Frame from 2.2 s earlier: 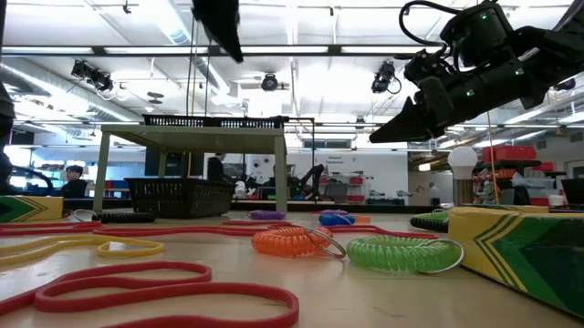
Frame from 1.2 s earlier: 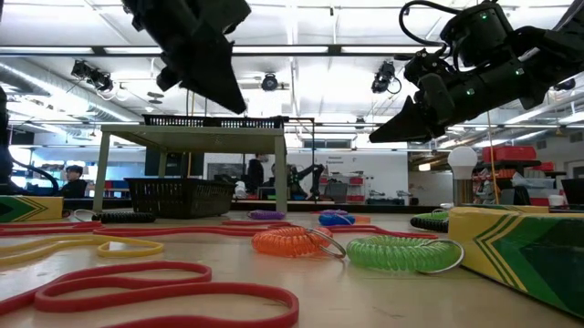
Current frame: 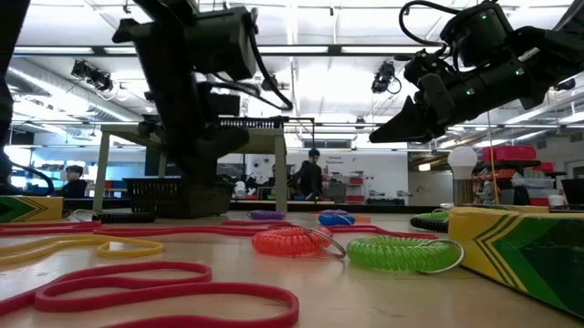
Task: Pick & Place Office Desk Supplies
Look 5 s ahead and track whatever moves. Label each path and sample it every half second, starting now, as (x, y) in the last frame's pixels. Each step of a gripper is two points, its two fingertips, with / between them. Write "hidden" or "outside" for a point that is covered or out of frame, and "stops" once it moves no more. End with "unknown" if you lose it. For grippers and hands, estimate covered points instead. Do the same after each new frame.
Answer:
black plastic basket: (179, 198) (196, 192) (203, 191) (193, 193) (189, 192) (188, 192) (188, 192) (188, 192) (188, 191) (188, 171) (195, 105)
black coil keychain: (123, 217) (123, 217) (123, 217) (116, 218) (111, 218) (110, 218) (110, 218) (110, 218) (108, 218) (100, 219) (100, 219)
robot's left gripper: (200, 185)/(210, 189) (190, 199)/(192, 200) (142, 187)/(141, 187) (138, 196)/(130, 199) (167, 142)/(157, 144) (200, 143)/(200, 143) (232, 122)/(232, 121) (206, 163)/(202, 160) (196, 185)/(189, 185) (201, 131)/(200, 131) (206, 61)/(205, 61)

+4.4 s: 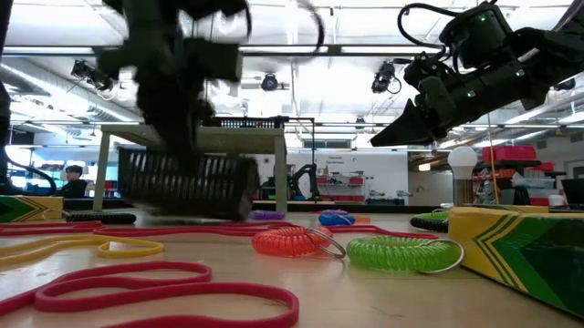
black plastic basket: (187, 184) (194, 118) (198, 78) (197, 80) (196, 89) (197, 97) (197, 103) (196, 109) stops
robot's left gripper: (191, 163)/(190, 163) (207, 60)/(207, 59) (205, 65)/(204, 65) (204, 66)/(203, 66) (202, 80)/(201, 80) (204, 87)/(204, 87) (204, 91)/(203, 91) (201, 102)/(201, 102) (201, 102)/(199, 103) (201, 91)/(198, 92) (225, 64)/(225, 63)

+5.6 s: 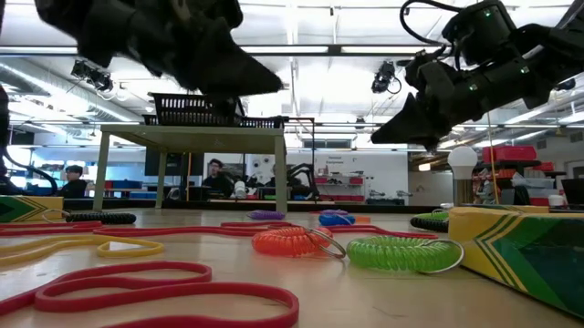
black coil keychain: (438, 224) (438, 224) (436, 225) (424, 216) (400, 194) (366, 164) (333, 108) (304, 94) (275, 111) (258, 123) hidden
robot's left gripper: (282, 89)/(281, 87) (306, 170)/(307, 170) (316, 177)/(317, 177) (318, 181)/(319, 181) (323, 187)/(325, 185) (321, 187)/(324, 185) (294, 169)/(295, 169) (273, 181)/(273, 181) (271, 185)/(272, 185) stops
robot's right gripper: (372, 140)/(372, 140) (415, 165)/(416, 166) (459, 207)/(464, 209) (446, 230)/(449, 231) (424, 208)/(426, 208) (367, 158)/(369, 158) (333, 101)/(336, 101) (291, 78)/(294, 78) (266, 113)/(268, 113) (263, 117)/(267, 116) (288, 77)/(289, 77)

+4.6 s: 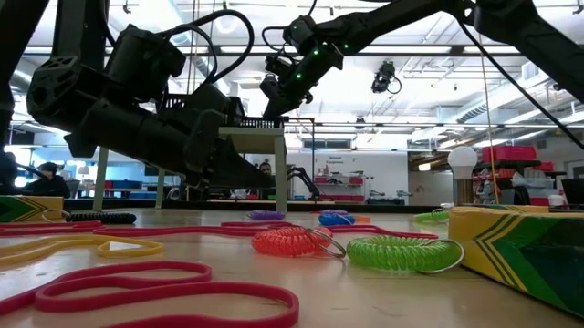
robot's left gripper: (271, 185)/(272, 185) (272, 187)/(272, 187) (273, 183)/(274, 183) (310, 143)/(310, 142) (303, 125)/(303, 124) (123, 162)/(114, 159) (108, 181)/(99, 180) (102, 207)/(89, 211) (87, 199)/(72, 201) (89, 212)/(76, 217) (90, 215)/(90, 215)
robot's right gripper: (263, 117)/(267, 116) (290, 73)/(290, 73) (321, 78)/(321, 78) (355, 94)/(355, 94) (358, 92)/(358, 93) (359, 95)/(359, 96) (358, 95)/(359, 95) (358, 94)/(359, 94) stops

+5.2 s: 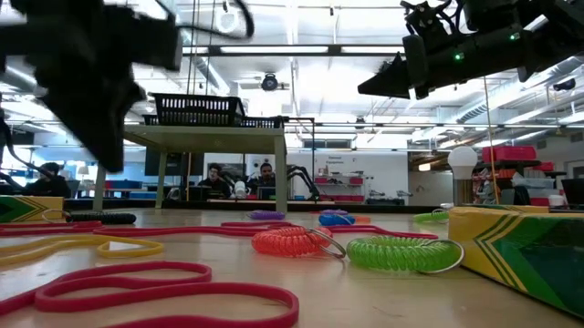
red rubber band: (47, 228) (47, 228) (47, 228) (47, 228) (58, 215) (126, 141) (206, 63) (203, 81) (196, 98) hidden hidden
robot's left gripper: (117, 170)/(117, 170) (166, 63)/(166, 63) (123, 138)/(119, 135) (98, 218)/(75, 228) (90, 228)/(85, 230) (184, 67)/(184, 67) (226, 7)/(226, 7) (210, 52)/(210, 52) (198, 91)/(198, 91) (188, 108)/(190, 109) (179, 88)/(183, 88)

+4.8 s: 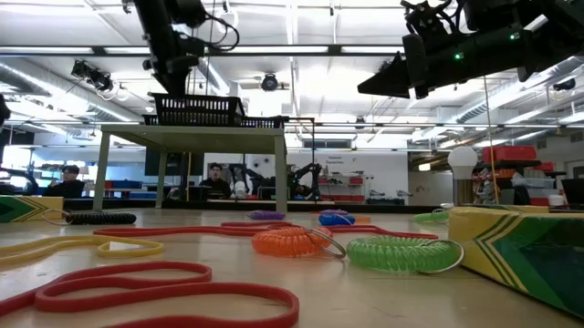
robot's left gripper: (179, 101)/(183, 102) (178, 57)/(179, 56) (186, 50)/(186, 49) (215, 58)/(215, 58) (233, 94)/(233, 94) (283, 112)/(282, 111) (288, 126)/(288, 125) (282, 132)/(283, 131) (285, 137)/(285, 137) stops
robot's right gripper: (358, 88)/(358, 88) (358, 88)/(358, 88) (358, 88)/(358, 88) (358, 88)/(358, 88) (355, 80)/(355, 81) (354, 71)/(354, 72) (354, 60)/(354, 60) (381, 92)/(381, 92) (434, 117)/(435, 117) (532, 160)/(523, 164) (576, 239)/(528, 231)

